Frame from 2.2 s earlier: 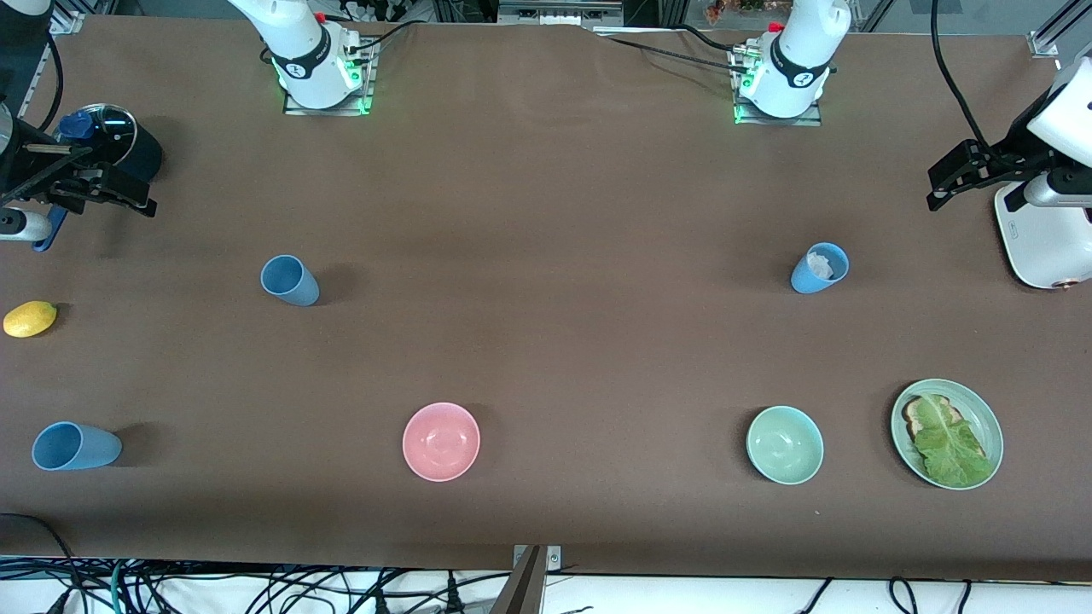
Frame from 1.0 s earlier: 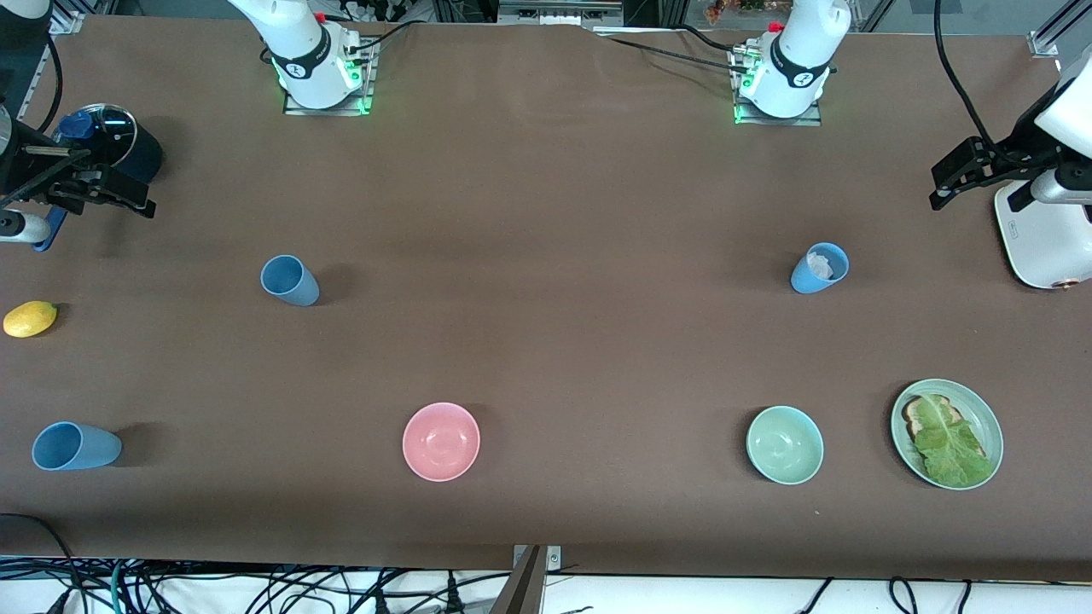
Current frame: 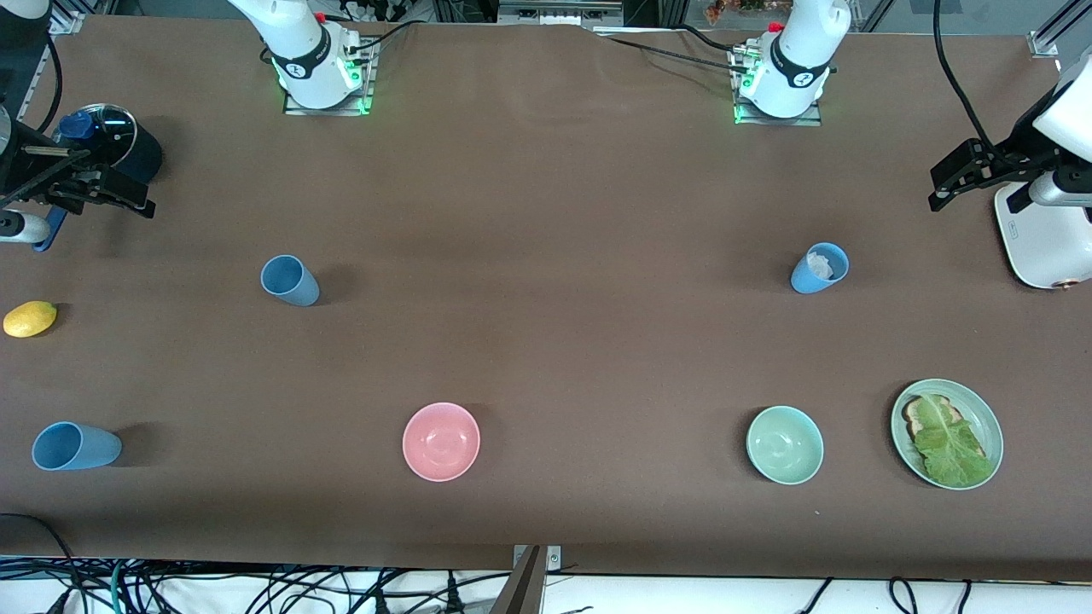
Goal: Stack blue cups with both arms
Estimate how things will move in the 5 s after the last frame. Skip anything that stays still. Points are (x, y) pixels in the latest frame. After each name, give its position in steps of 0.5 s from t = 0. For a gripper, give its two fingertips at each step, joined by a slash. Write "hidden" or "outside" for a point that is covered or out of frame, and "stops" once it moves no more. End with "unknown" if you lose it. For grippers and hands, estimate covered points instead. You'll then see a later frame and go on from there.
robot's left gripper: (934, 204)/(1006, 206) (932, 206)/(1004, 208) (927, 207)/(999, 209) (921, 208)/(992, 211) (920, 213)/(991, 216) (903, 271)/(971, 275) (883, 290)/(946, 294) (890, 261)/(955, 265) (881, 209)/(943, 213) (901, 188)/(963, 196) (924, 186)/(987, 196)

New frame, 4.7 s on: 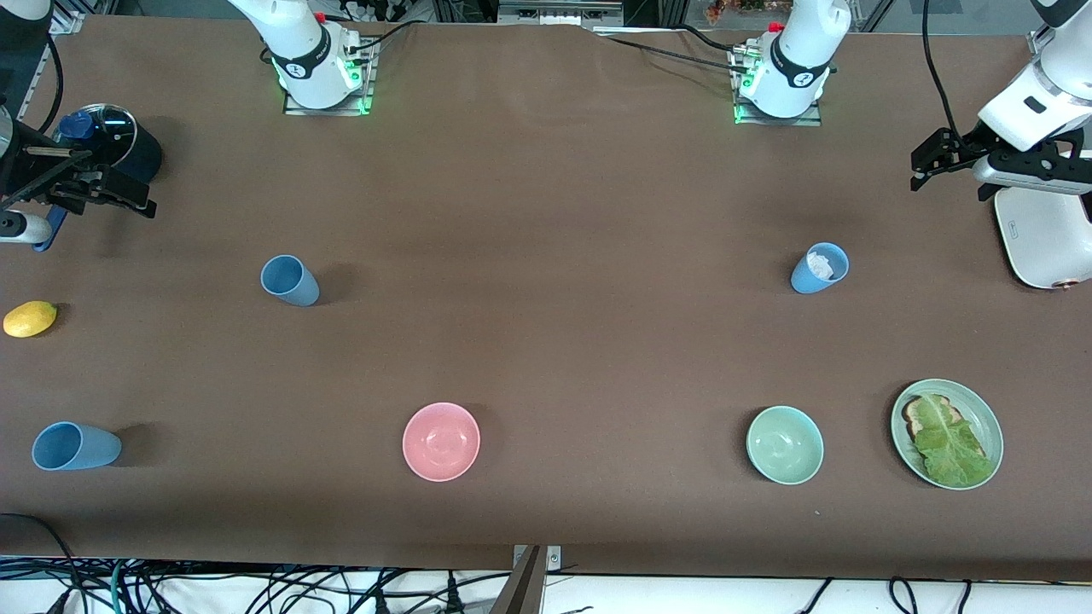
empty blue cup: (290, 280) (290, 280) (290, 280) (290, 280) (290, 280) (290, 280) (290, 280) (289, 279) (288, 278) (272, 263) (269, 252)
robot's left gripper: (915, 186)/(978, 195) (921, 189)/(983, 200) (895, 214)/(952, 224) (879, 227)/(933, 237) (876, 242)/(928, 253) (852, 250)/(900, 259) (840, 257)/(885, 263) (829, 259)/(873, 263) (824, 263)/(866, 267) (815, 267)/(842, 269) (820, 270)/(823, 270)
robot's right gripper: (85, 209)/(150, 212) (86, 209)/(151, 212) (120, 231)/(180, 233) (160, 267)/(215, 268) (203, 283)/(253, 281) (227, 277)/(274, 275) (236, 279)/(282, 275) (250, 279)/(277, 276) (263, 278)/(265, 278) (236, 268)/(238, 268) (234, 251)/(237, 251)

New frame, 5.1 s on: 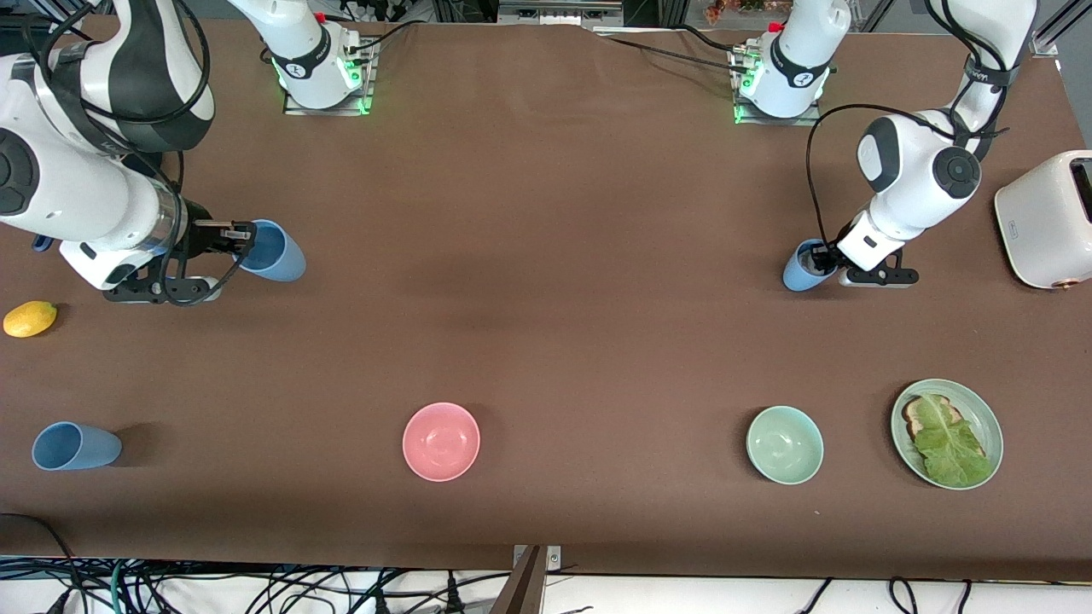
empty blue cup: (273, 251) (275, 249) (273, 249) (271, 249) (271, 249) (271, 249) (271, 249) (271, 249) (271, 249) (280, 247) (385, 228)
blue cup with white contents: (810, 266) (784, 272) (732, 265) (655, 250) (568, 237) (537, 255) (526, 269) stops
robot's left gripper: (820, 271)/(822, 271) (799, 280)/(802, 280) (743, 269)/(746, 269) (669, 248)/(672, 247) (583, 234)/(585, 233) (551, 252)/(554, 251) (540, 265)/(543, 264) (530, 274)/(554, 263) (551, 254)/(593, 230) (622, 232)/(674, 208) (765, 237)/(826, 225)
robot's right gripper: (239, 250)/(242, 250) (241, 247)/(244, 247) (239, 247)/(242, 247) (237, 247)/(240, 247) (238, 247)/(241, 247) (238, 247)/(241, 247) (238, 247)/(241, 247) (238, 247)/(241, 247) (238, 247)/(241, 247) (246, 246)/(249, 246) (351, 222)/(354, 222)

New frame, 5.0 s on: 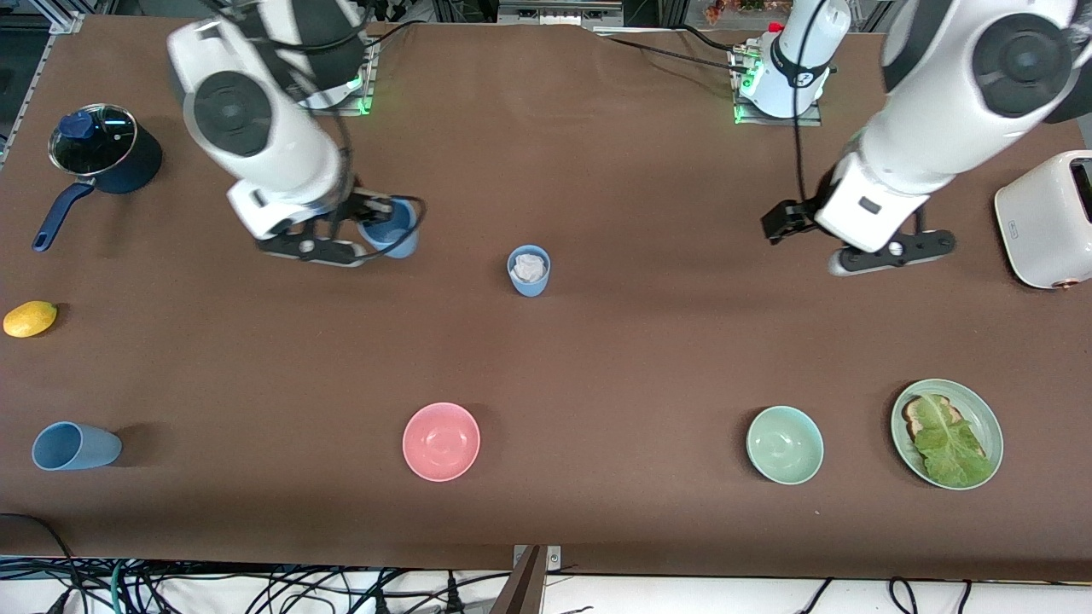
empty blue cup: (391, 227) (495, 222) (518, 235) (531, 245) (532, 249) (532, 253) stops
robot's left gripper: (771, 236)/(832, 225) (850, 233)/(914, 230) (903, 221)/(969, 226) (912, 213)/(979, 218) (920, 201)/(987, 206) (915, 193)/(982, 198) (911, 193)/(978, 198) (909, 197)/(975, 203) stops
robot's right gripper: (358, 221)/(361, 221) (472, 215)/(474, 216) (504, 230)/(506, 231) (504, 236)/(507, 237) (508, 238)/(511, 239) (508, 240)/(510, 241) (493, 236)/(524, 245) (466, 245)/(515, 258) (388, 252)/(443, 258) (290, 273)/(351, 275) (116, 254)/(185, 256)

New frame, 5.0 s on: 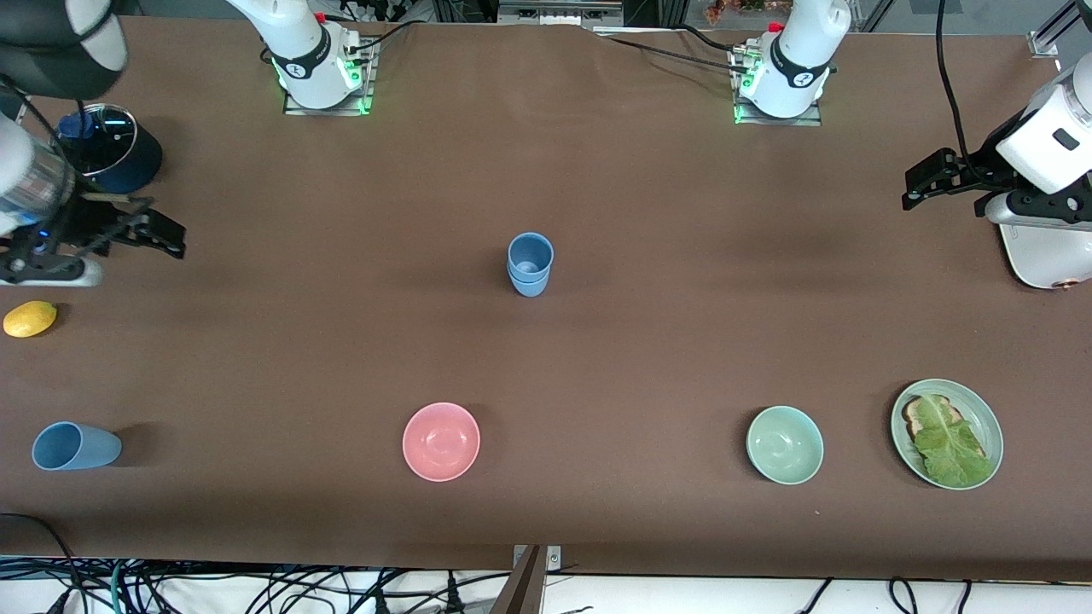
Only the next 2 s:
robot's left gripper: (907, 203)/(973, 209) (913, 206)/(981, 211) (913, 206)/(981, 211) (934, 210)/(1008, 215) (933, 214)/(1006, 220)
robot's right gripper: (111, 250)/(179, 253) (91, 213)/(159, 218) stops

